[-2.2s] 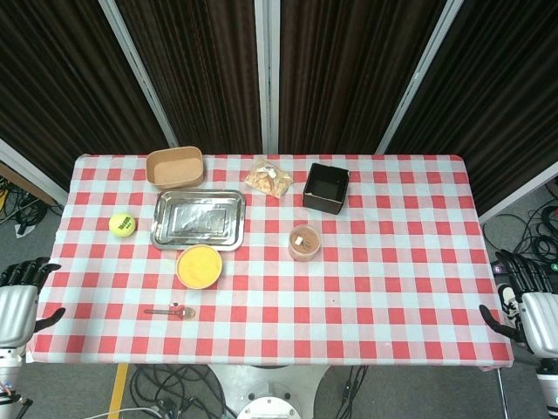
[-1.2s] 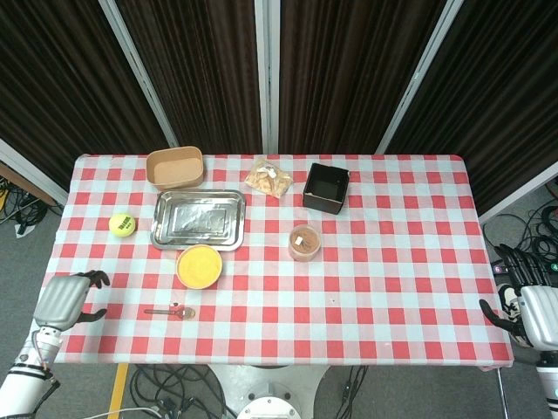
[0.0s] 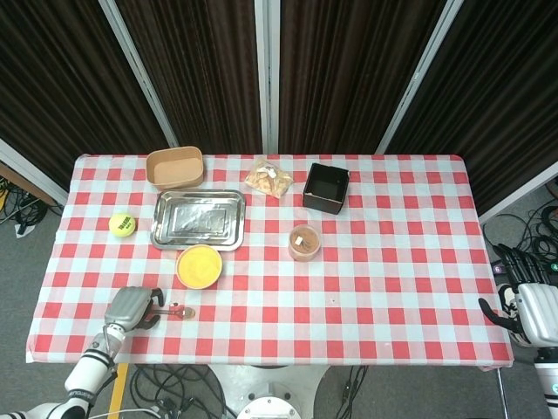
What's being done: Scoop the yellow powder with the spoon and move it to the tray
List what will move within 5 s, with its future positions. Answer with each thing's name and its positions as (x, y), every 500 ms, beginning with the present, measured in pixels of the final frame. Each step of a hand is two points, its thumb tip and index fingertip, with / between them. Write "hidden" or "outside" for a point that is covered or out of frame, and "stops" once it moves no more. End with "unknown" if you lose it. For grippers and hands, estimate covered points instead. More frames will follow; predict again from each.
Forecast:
metal spoon: (171, 312) (171, 312) (166, 300) (166, 282) (184, 263) (188, 264) (188, 264) (188, 264) (188, 265) (188, 264) (186, 261)
left robot hand: (159, 317)/(161, 305) (160, 315)/(160, 308) (152, 300)/(154, 293) (149, 280)/(152, 273) (169, 261)/(173, 253) (174, 263)/(183, 248) (177, 263)/(183, 254) (176, 261)/(181, 253) (175, 260)/(179, 253) stops
right robot hand: (480, 299)/(493, 246) (481, 299)/(495, 247) (483, 299)/(497, 246) (486, 297)/(501, 245) (490, 296)/(505, 243) (489, 297)/(504, 244) (492, 299)/(508, 244) (493, 299)/(511, 245) stops

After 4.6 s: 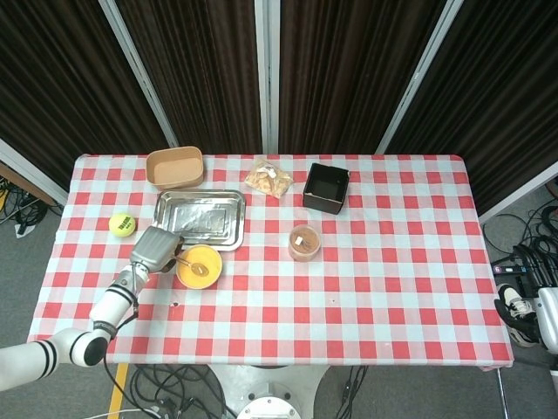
metal spoon: (188, 264) (185, 260) (185, 256) (187, 256) (192, 261) (189, 256) (187, 256) (192, 264) (188, 260) (188, 255) (192, 252)
left robot hand: (175, 260)/(177, 253) (173, 256)/(178, 249) (176, 254)/(182, 247) (180, 255)/(187, 247) (183, 258)/(190, 251) (180, 253)/(185, 246) (181, 256)/(187, 248) (184, 263)/(190, 255) (177, 258)/(181, 251) (177, 253)/(182, 246) (184, 252)/(191, 245)

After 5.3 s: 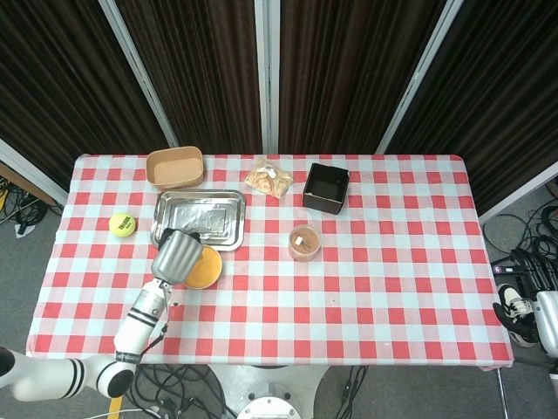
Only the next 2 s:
metal spoon: (194, 253) (194, 246) (202, 233) stops
left robot hand: (187, 254)/(194, 246) (186, 245)/(191, 238) (189, 230)/(190, 222) (186, 222)/(187, 205) (168, 219)/(171, 189)

